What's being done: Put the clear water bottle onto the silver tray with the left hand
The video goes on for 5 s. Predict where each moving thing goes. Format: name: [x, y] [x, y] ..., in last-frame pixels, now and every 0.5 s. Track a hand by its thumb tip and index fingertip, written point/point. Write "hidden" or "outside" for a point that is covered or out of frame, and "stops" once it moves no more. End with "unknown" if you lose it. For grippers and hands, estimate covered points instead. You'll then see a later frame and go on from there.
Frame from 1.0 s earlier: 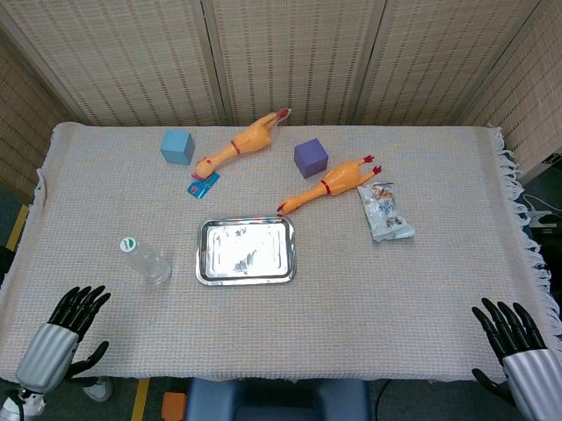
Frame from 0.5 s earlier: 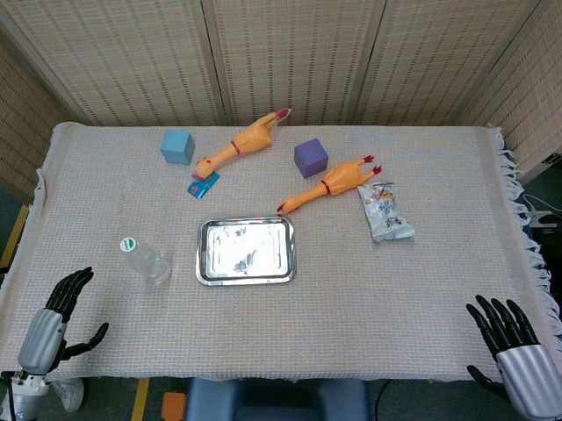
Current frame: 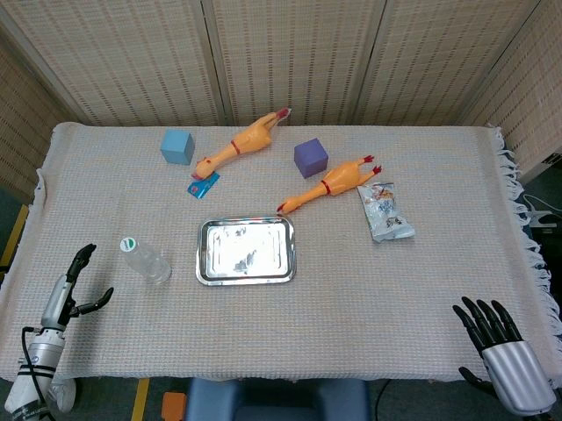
clear water bottle: [148, 261] [148, 261] [149, 261] [149, 261] [149, 266] [150, 264] [164, 268] [177, 272] [187, 300] [149, 273] [165, 303]
left robot hand: [112, 288]/[95, 246] [131, 279]/[113, 238] [151, 275]/[135, 232] [158, 275]/[144, 234] [159, 274]/[155, 249] [160, 272]/[158, 248] [176, 281]/[177, 253] [187, 285]/[189, 257] [194, 312]/[198, 286] [160, 285]/[162, 258] [176, 318]/[184, 287]
right robot hand: [460, 368]/[453, 306] [459, 368]/[452, 306] [459, 367]/[452, 303] [459, 367]/[453, 303] [458, 367]/[452, 304] [456, 369]/[449, 306] [451, 375]/[441, 311] stops

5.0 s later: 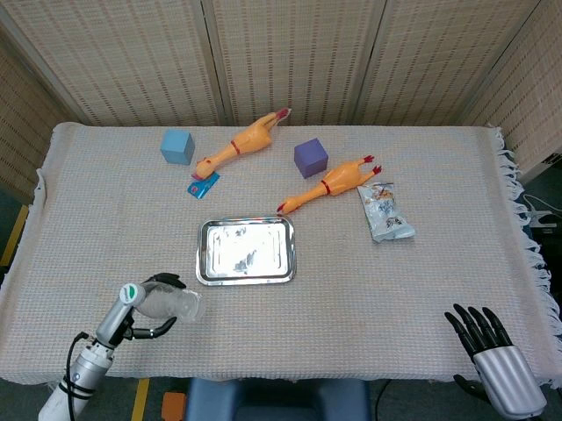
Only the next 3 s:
clear water bottle: [165, 303] [140, 253] [215, 260] [230, 255] [229, 253] [229, 256] [221, 251]
left robot hand: [176, 318]/[184, 287] [153, 266]/[153, 240] [224, 272]/[227, 245] [238, 268]/[241, 238] [237, 266]/[239, 232] [237, 273]/[236, 225] [219, 270]/[219, 223]

